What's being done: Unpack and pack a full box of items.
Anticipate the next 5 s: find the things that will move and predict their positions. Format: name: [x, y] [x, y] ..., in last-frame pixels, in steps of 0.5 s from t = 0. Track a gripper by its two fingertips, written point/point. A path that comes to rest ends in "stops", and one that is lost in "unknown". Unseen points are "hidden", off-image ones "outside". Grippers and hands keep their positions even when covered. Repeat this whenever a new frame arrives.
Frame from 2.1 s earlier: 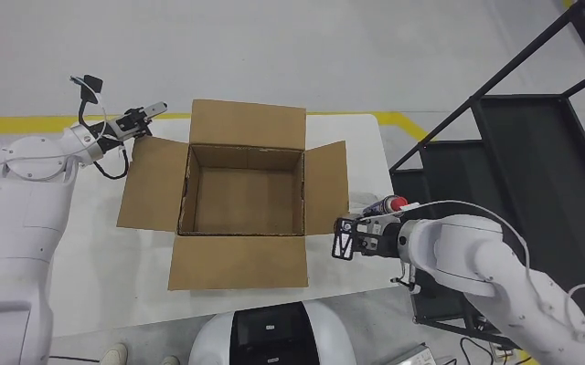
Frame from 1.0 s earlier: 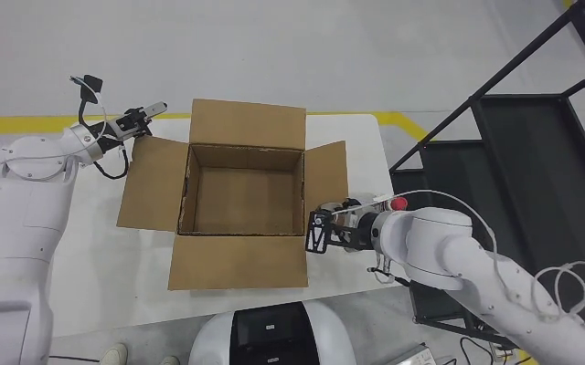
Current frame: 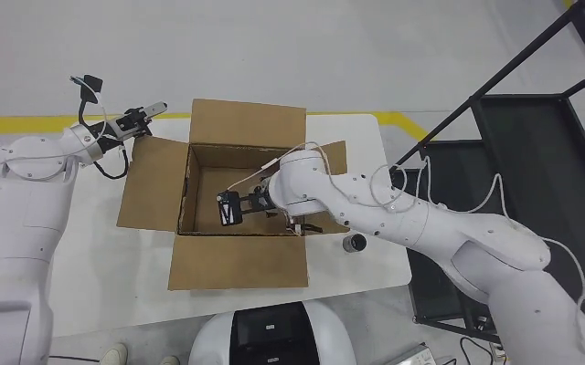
robot's right gripper: [260, 206]/[258, 197] [266, 211]/[265, 203] [263, 219]/[261, 195] [243, 234]/[231, 180] [252, 243]/[250, 175] [313, 240]/[330, 180] [333, 248]/[352, 188] [341, 243]/[362, 185] [350, 264]/[368, 214] [350, 265]/[367, 219] [349, 263]/[365, 226]

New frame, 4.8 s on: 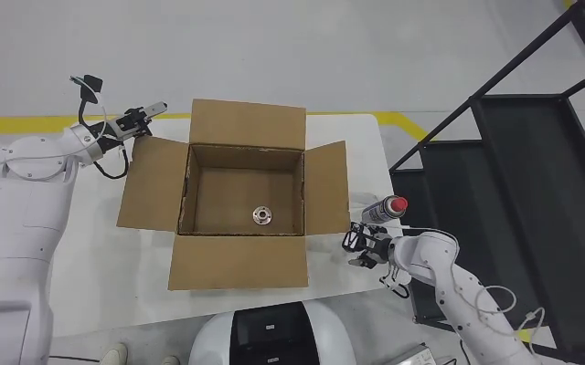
dark metal cylinder: [354, 244] [354, 244] [354, 244] [362, 236] [340, 224] [318, 211] [297, 208] [299, 203] [261, 185] [249, 182] [251, 183]
robot's right gripper: [349, 266]/[366, 222] [347, 256]/[359, 230] [349, 255]/[357, 234] [359, 250]/[368, 224] [358, 225]/[371, 198] [313, 225]/[323, 197] [293, 221]/[303, 192] [294, 216]/[304, 188] [249, 197]/[253, 170] [242, 196]/[247, 172] [248, 200]/[253, 177]

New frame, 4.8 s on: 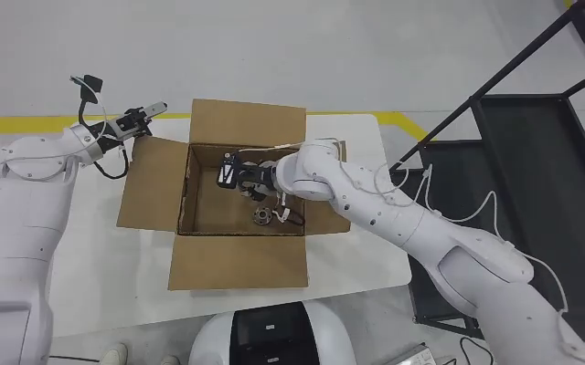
dark metal cylinder: [249, 182] [254, 185] [256, 188] stops
robot's right gripper: [242, 196]/[247, 172] [249, 202]/[256, 181] [245, 209]/[255, 180] [235, 213]/[246, 163] [269, 223]/[289, 165] [289, 222]/[313, 165] [310, 194]/[342, 143] [370, 196]/[415, 159] [377, 203]/[425, 175] [383, 201]/[432, 177] [373, 219]/[417, 198]

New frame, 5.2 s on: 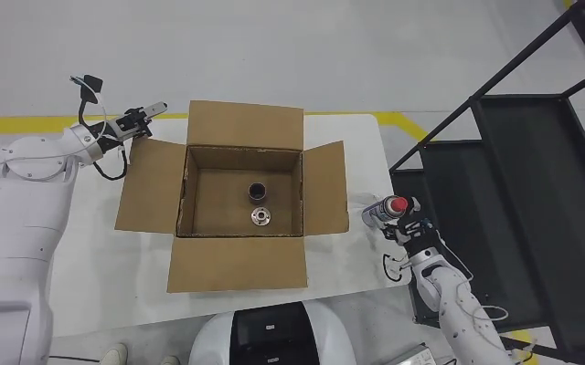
blue spray can with red cap: [384, 209] [385, 210] [381, 209] [398, 193] [394, 181] [360, 187] [325, 194] [276, 199] [249, 198] [244, 197] [232, 197]
robot's right gripper: [369, 217]/[411, 198] [364, 218]/[405, 201] [367, 211]/[388, 201] [380, 194]/[404, 182] [374, 185]/[397, 166] [343, 193]/[360, 175] [337, 194]/[353, 178] [257, 202]/[273, 191] [233, 200]/[252, 194] [234, 201]/[252, 197] [207, 193]/[231, 192]

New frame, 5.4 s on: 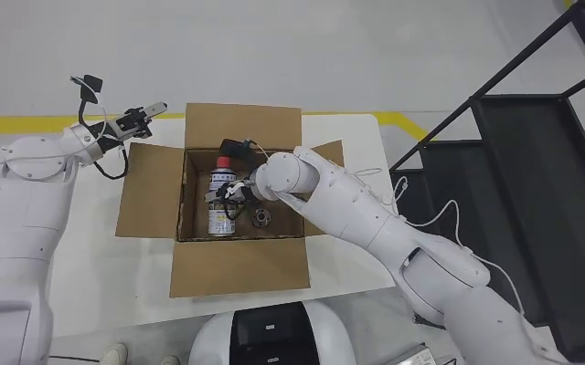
blue spray can with red cap: [222, 197] [215, 200] [207, 203] [222, 205] [236, 206] stops
robot's left gripper: [151, 124]/[165, 105] [151, 124]/[165, 105] [139, 132]/[153, 111] [140, 156]/[148, 132] [158, 151]/[143, 138] [191, 151]/[185, 143] [206, 154]/[216, 148] [197, 149]/[206, 139] [196, 146]/[203, 135] [166, 119]/[159, 102] [151, 116]/[147, 96]
robot's right gripper: [206, 199]/[230, 199] [189, 196]/[233, 197] [177, 196]/[208, 193] [257, 159]/[267, 156] [309, 145]/[318, 153] [318, 138]/[325, 150] [336, 163]/[347, 185] [270, 186]/[289, 200] [261, 189]/[288, 200] [293, 215]/[313, 221] [295, 241]/[311, 257]

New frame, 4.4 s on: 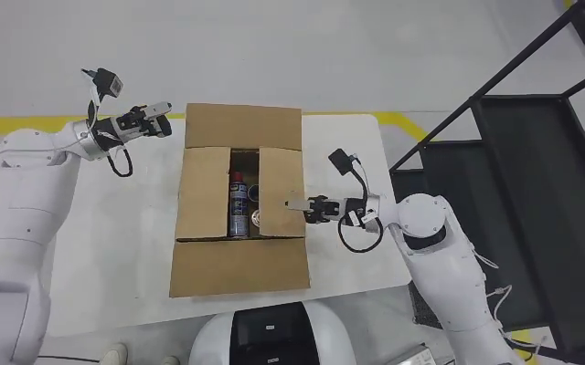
cardboard box: [240, 198] [240, 191] [240, 183] [239, 178] [237, 175] [237, 174] [238, 173] [239, 172] [239, 172] [239, 172] [242, 177]
robot's left gripper: [173, 122]/[168, 106] [153, 117]/[149, 98] [146, 115]/[142, 94] [147, 114]/[144, 95] [153, 111]/[161, 92] [178, 121]/[184, 101] [188, 118]/[185, 96] [182, 122]/[179, 102] [178, 116]/[176, 96] [181, 110]/[194, 105] [199, 121]/[213, 118]
robot's right gripper: [286, 203]/[305, 211] [296, 238]/[315, 250] [295, 241]/[297, 263] [297, 195]/[295, 225] [286, 183]/[296, 208] [286, 180]/[300, 203] [285, 180]/[300, 202] [284, 181]/[301, 200] [284, 179]/[302, 198] [280, 180]/[298, 197] [279, 181]/[297, 198]

